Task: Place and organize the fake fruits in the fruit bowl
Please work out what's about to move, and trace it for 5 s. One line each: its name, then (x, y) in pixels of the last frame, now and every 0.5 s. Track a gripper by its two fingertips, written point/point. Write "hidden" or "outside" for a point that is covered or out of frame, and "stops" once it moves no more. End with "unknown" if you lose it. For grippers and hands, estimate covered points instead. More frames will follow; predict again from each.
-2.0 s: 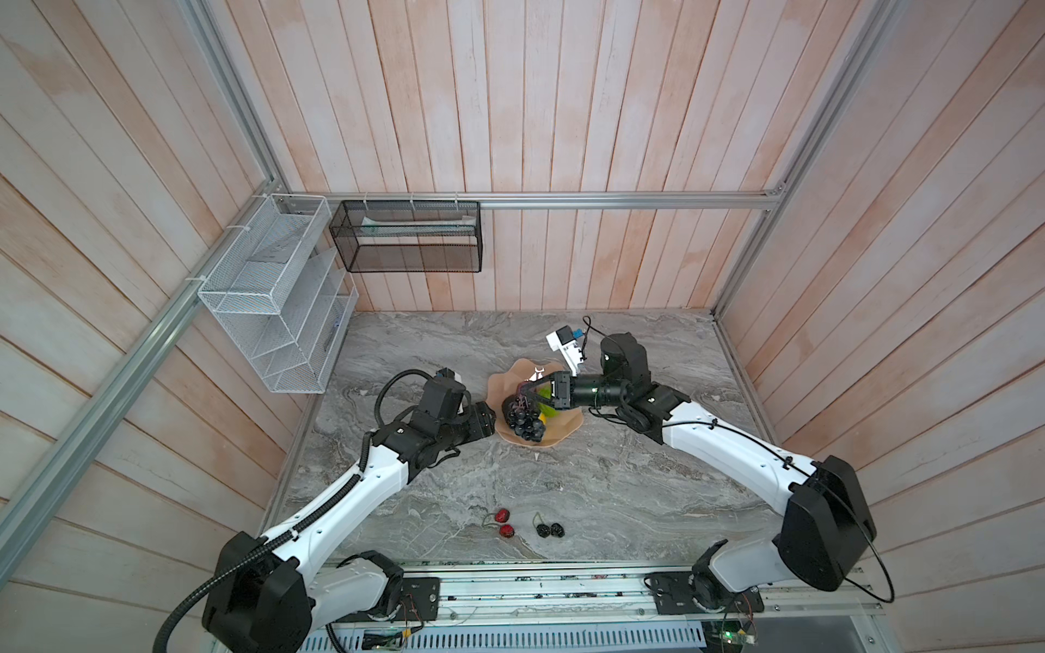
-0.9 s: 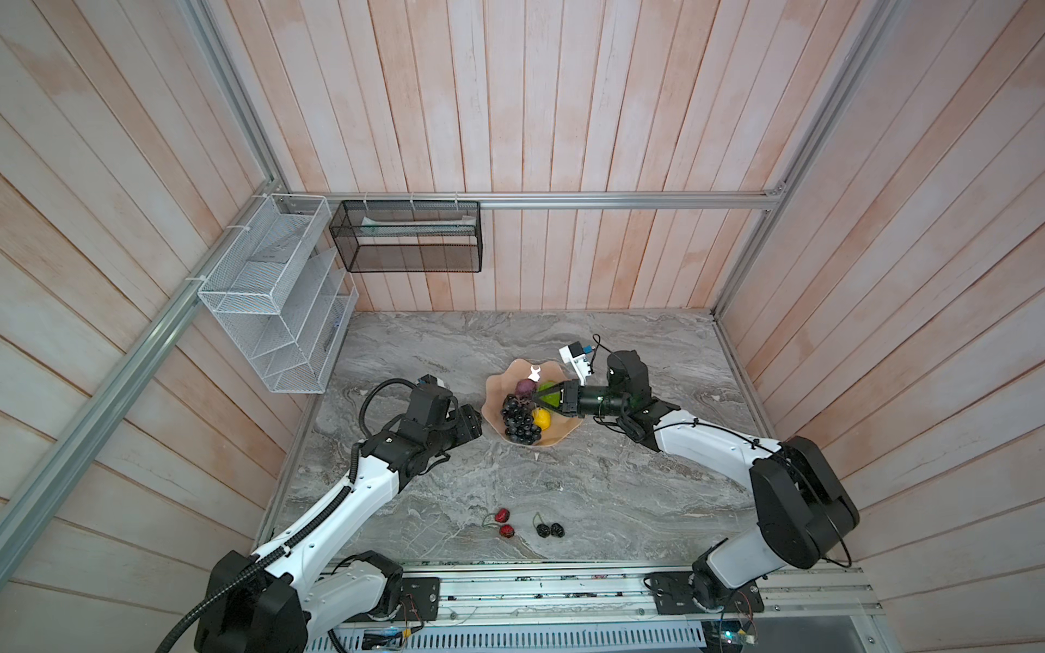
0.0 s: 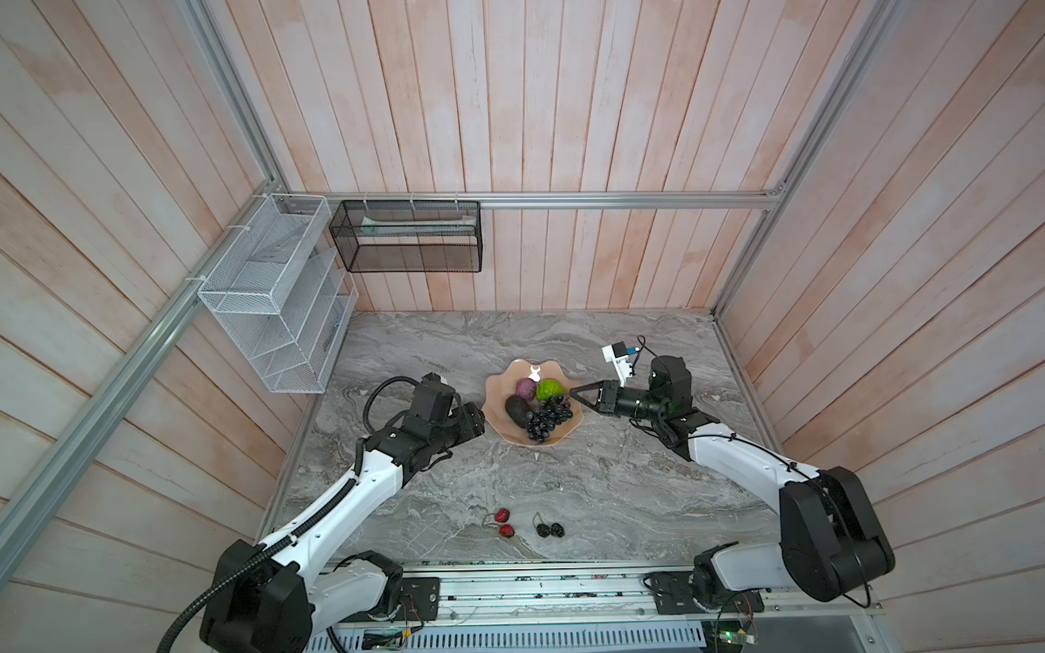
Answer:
robot's left gripper: (456, 428)/(483, 416) (457, 427)/(484, 415) (460, 427)/(487, 416) (465, 430)/(491, 419) (467, 430)/(493, 420) (468, 431)/(494, 420) (471, 447)/(498, 439) (484, 485)/(510, 483) (481, 528)/(505, 525) (472, 531)/(495, 527) (474, 532)/(493, 529)
robot's right gripper: (570, 392)/(570, 392) (578, 397)/(578, 397) (575, 395)/(575, 395) (569, 395)/(570, 395) (565, 384)/(565, 384) (558, 379)/(562, 379) (566, 367)/(578, 363) (572, 395)/(580, 393) (569, 403)/(577, 401) stops

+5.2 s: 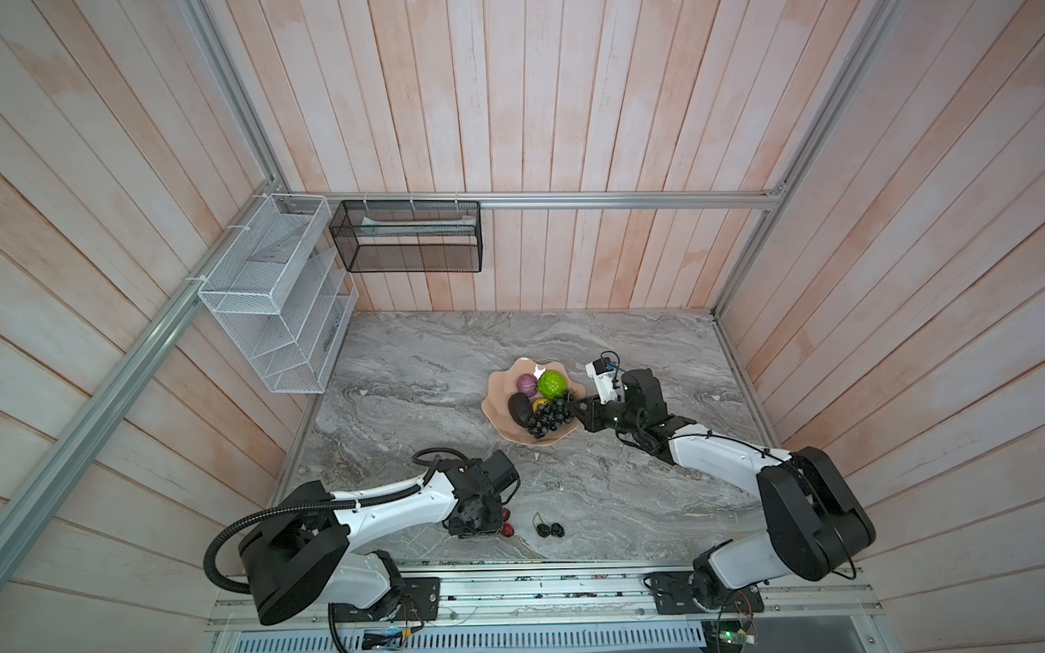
robot's left gripper: (477, 530)/(493, 528) (488, 528)/(489, 528) (486, 518)/(486, 518) (474, 516)/(491, 515) (475, 511)/(492, 512) (476, 510)/(494, 511) (478, 516)/(497, 519) (480, 516)/(496, 519) (488, 518)/(496, 520) (496, 520)/(501, 522) (503, 527)/(503, 527)

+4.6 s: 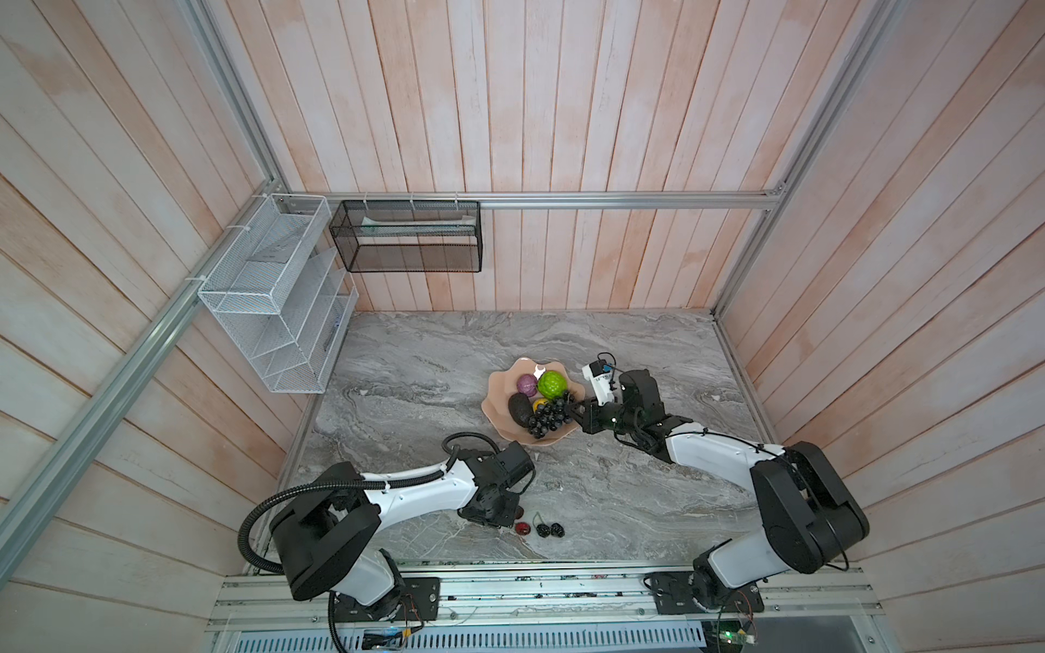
pair of red cherries: (519, 521) (519, 524) (520, 527) (521, 527) (521, 527) (522, 529) (525, 528) (524, 493) (520, 448) (507, 406) (506, 394)
robot's left gripper: (498, 521)/(501, 522) (500, 529)/(500, 529) (495, 510)/(496, 510) (492, 523)/(514, 530) (499, 522)/(517, 529) (501, 527)/(510, 531) (505, 528)/(505, 528) (507, 518)/(507, 518) (504, 449)/(505, 449) (492, 408)/(492, 408) (492, 392)/(492, 392)

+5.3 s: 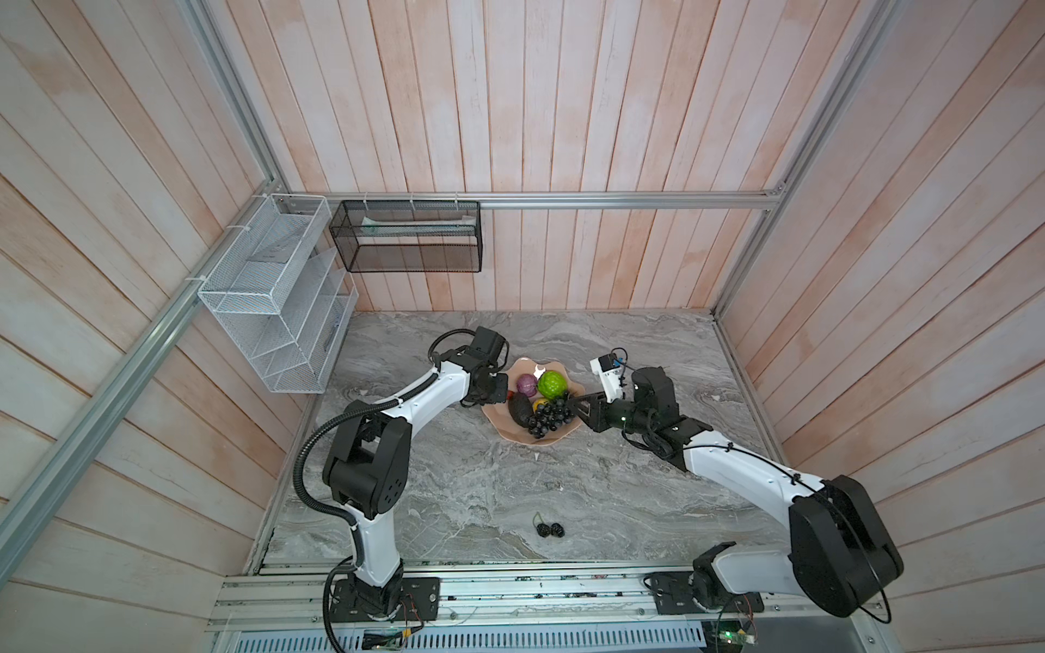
pair of black cherries: (549, 529) (549, 529) (549, 529) (549, 529) (549, 529) (550, 528) (554, 522) (541, 476) (521, 420) (506, 413) (505, 413)
robot's left gripper: (493, 394)/(496, 394) (489, 386)/(505, 387) (513, 460)/(535, 466) (494, 472)/(520, 474) (468, 469)/(497, 467) (464, 468)/(493, 465) (459, 470)/(489, 467) (453, 469)/(483, 465) (442, 475)/(470, 465) stops
robot's right gripper: (568, 403)/(573, 401) (555, 424)/(561, 421) (563, 488)/(573, 484) (541, 505)/(553, 498) (530, 522)/(545, 512) (532, 519)/(535, 517) (539, 512)/(539, 512) (535, 481)/(536, 481) (506, 404)/(507, 404) (491, 402)/(491, 402) (488, 403)/(488, 403)

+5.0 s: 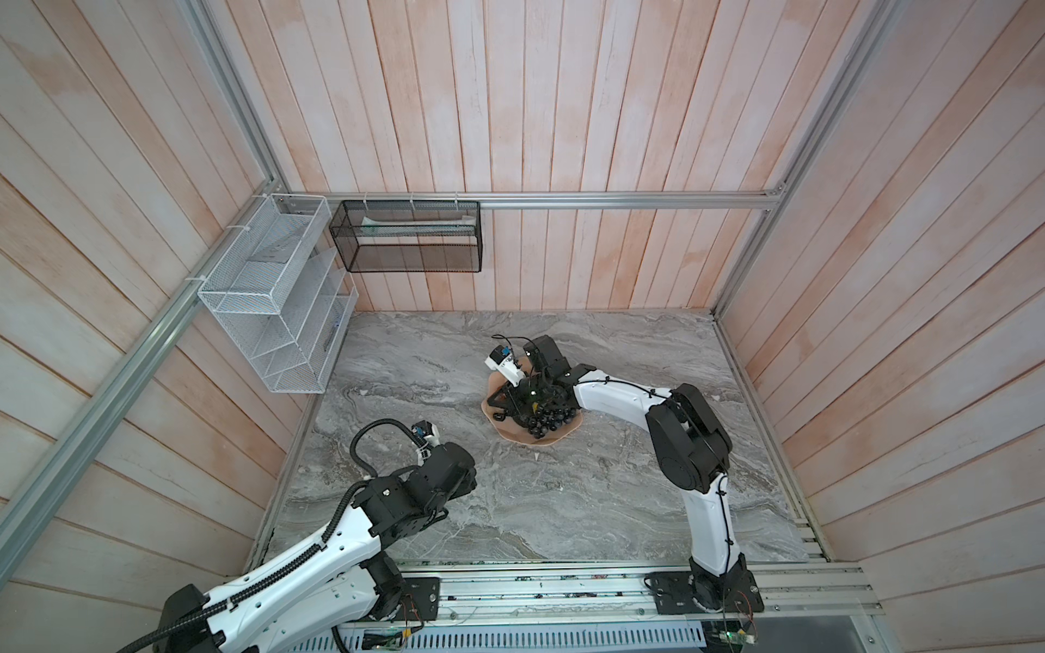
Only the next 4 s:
robot's left gripper: (440, 473)/(469, 463) (441, 467)/(469, 457) (440, 462)/(469, 451) (442, 452)/(472, 443) (452, 430)/(478, 422) (422, 379)/(461, 374) (382, 411)/(422, 406) (383, 401)/(422, 398) (382, 396)/(422, 392)
robot's right gripper: (488, 403)/(488, 402) (484, 400)/(484, 399) (483, 406)/(485, 401) (492, 397)/(497, 389) (531, 409)/(539, 400) (638, 366)/(680, 363) (673, 399)/(715, 403) (664, 402)/(702, 404) (663, 396)/(701, 397)

